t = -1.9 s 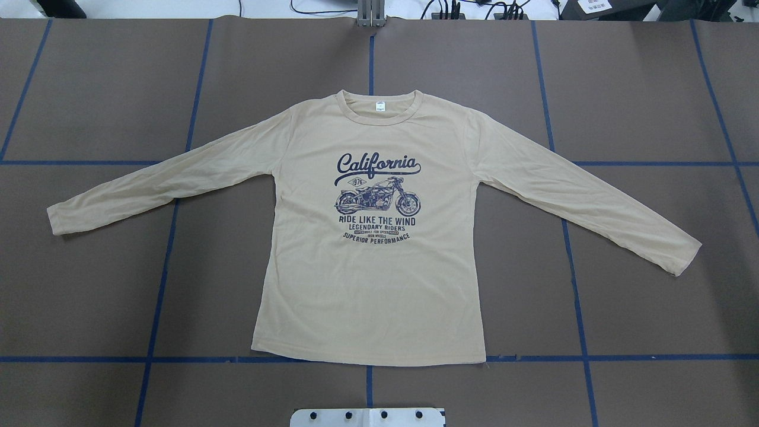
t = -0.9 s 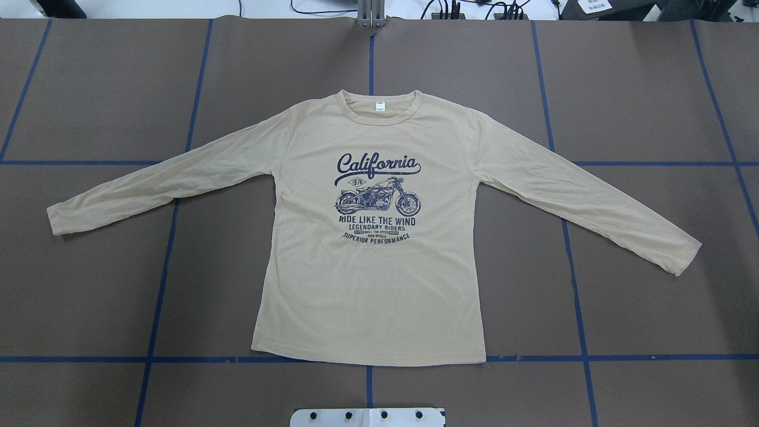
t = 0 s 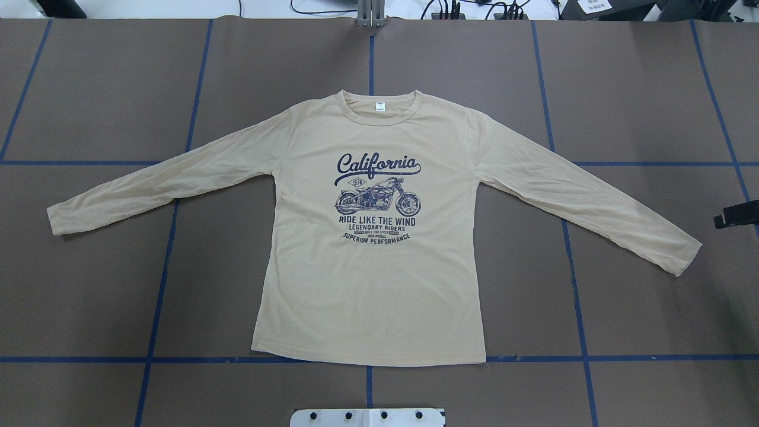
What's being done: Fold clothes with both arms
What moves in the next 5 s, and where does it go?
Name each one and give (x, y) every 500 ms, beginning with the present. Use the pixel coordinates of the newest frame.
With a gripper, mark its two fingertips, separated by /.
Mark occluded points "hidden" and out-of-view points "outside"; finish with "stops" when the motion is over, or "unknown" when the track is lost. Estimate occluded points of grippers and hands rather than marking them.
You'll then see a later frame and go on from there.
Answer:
robot's right gripper: (718, 222)/outside (684, 238)/(725, 239) (677, 233)/(700, 234) (686, 235)/(704, 236) (689, 238)/(708, 239) (690, 241)/(707, 242) (689, 241)/(704, 242) (691, 240)/(691, 240) (680, 214)/(681, 214) (606, 152)/(606, 152) (473, 115)/(473, 115)

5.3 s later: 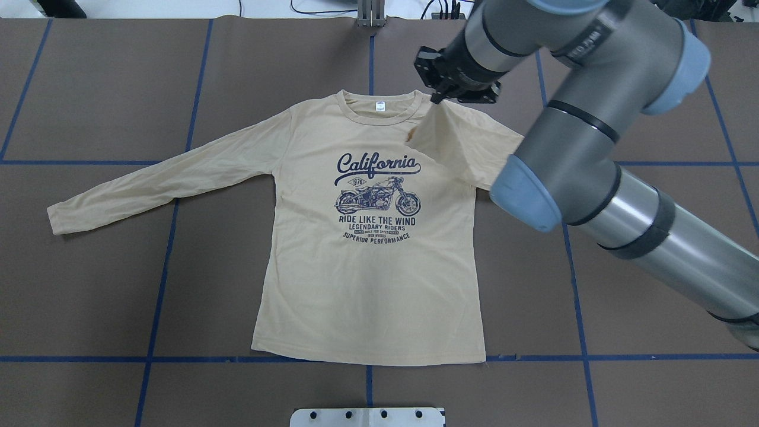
robot's left gripper: outside outside outside outside outside outside outside outside/(35, 196) (21, 204)/(59, 219) (42, 224)/(73, 239) (48, 230)/(72, 242)
robot's right gripper: (413, 89)/(413, 89) (301, 80)/(301, 80) (248, 91)/(250, 92) (215, 61)/(254, 82) (267, 53)/(317, 76) (407, 85)/(457, 98) (562, 114)/(612, 114) (706, 139)/(754, 133) (746, 162)/outside stops

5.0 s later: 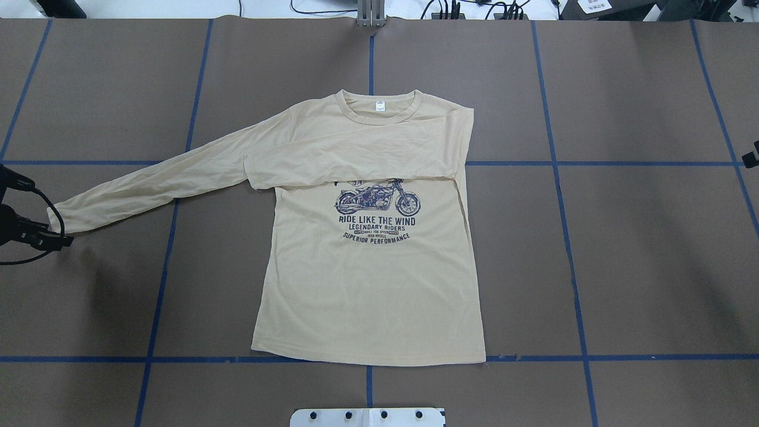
cream long-sleeve shirt: (345, 223) (345, 223) (345, 223) (345, 223) (345, 223) (345, 223) (345, 223) (347, 223) (350, 223) (359, 224) (365, 226)
robot's left gripper: (48, 230)/(72, 242) (46, 227)/(70, 239) (48, 229)/(69, 239) (49, 230)/(68, 240) (51, 232)/(66, 239) (51, 233)/(66, 240) (58, 237)/(62, 239) (70, 230)/(70, 230) (112, 192)/(113, 193) (196, 134)/(196, 134) (319, 118)/(319, 118)

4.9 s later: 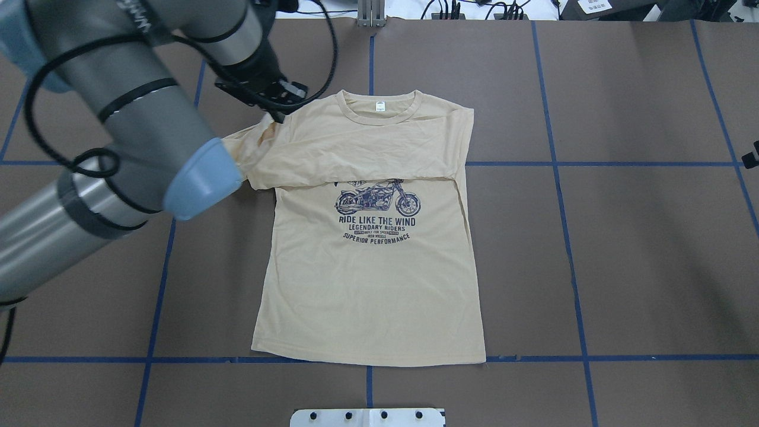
robot's left gripper: (280, 118)/(280, 118) (410, 138)/(411, 138) (462, 164)/(462, 164) (467, 171)/(503, 167) (405, 188)/(455, 191) (297, 225)/(343, 232) (231, 262)/(276, 269) (237, 312)/(279, 314) (250, 332)/(271, 333) (252, 339)/(270, 340) (254, 343)/(269, 345)
robot's right gripper: (746, 163)/outside (746, 162)/outside (746, 162)/outside (740, 158)/outside (657, 159)/(702, 165) (554, 213)/(599, 226) (496, 283)/(544, 296) (467, 303)/(516, 317) stops

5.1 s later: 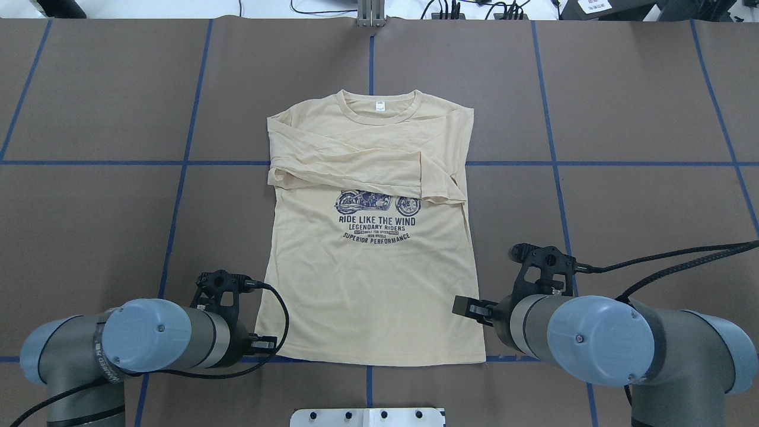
robot's left gripper: (254, 344)/(269, 345) (255, 346)/(267, 347) (260, 348)/(262, 349) (264, 349)/(265, 349) (266, 350)/(266, 350) (267, 350)/(268, 351) (270, 350)/(270, 350) (273, 354)/(273, 354) (246, 393)/(246, 393) (250, 351)/(250, 351) (248, 249)/(249, 249)
robot's right gripper: (465, 307)/(514, 321) (465, 308)/(514, 321) (465, 313)/(514, 326) (462, 334)/(506, 344) (475, 358)/(490, 362) (478, 360)/(492, 364) (481, 362)/(483, 363) (476, 345)/(476, 345) (505, 347)/(505, 347) (494, 328)/(494, 328) (451, 240)/(451, 240)

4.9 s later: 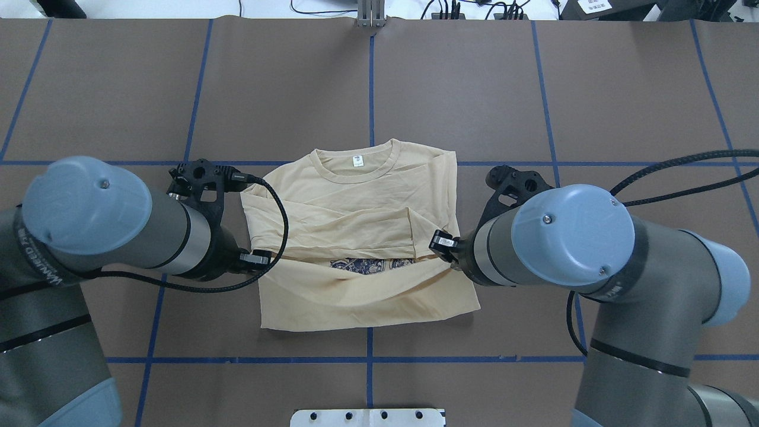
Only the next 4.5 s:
cream long-sleeve shirt: (358, 240) (357, 224) stops
robot's left gripper: (254, 269)/(254, 269) (241, 214)/(241, 215) (247, 189)/(247, 189) (255, 177)/(256, 177) (250, 167)/(258, 169) (215, 196)/(251, 206) (230, 265)/(270, 273) (251, 286)/(278, 291) (261, 291)/(275, 293) (264, 293)/(277, 296)
robot's right gripper: (455, 263)/(455, 263) (450, 183)/(450, 183) (440, 145)/(440, 145) (449, 150)/(449, 150) (443, 143)/(459, 151) (448, 129)/(487, 148) stops

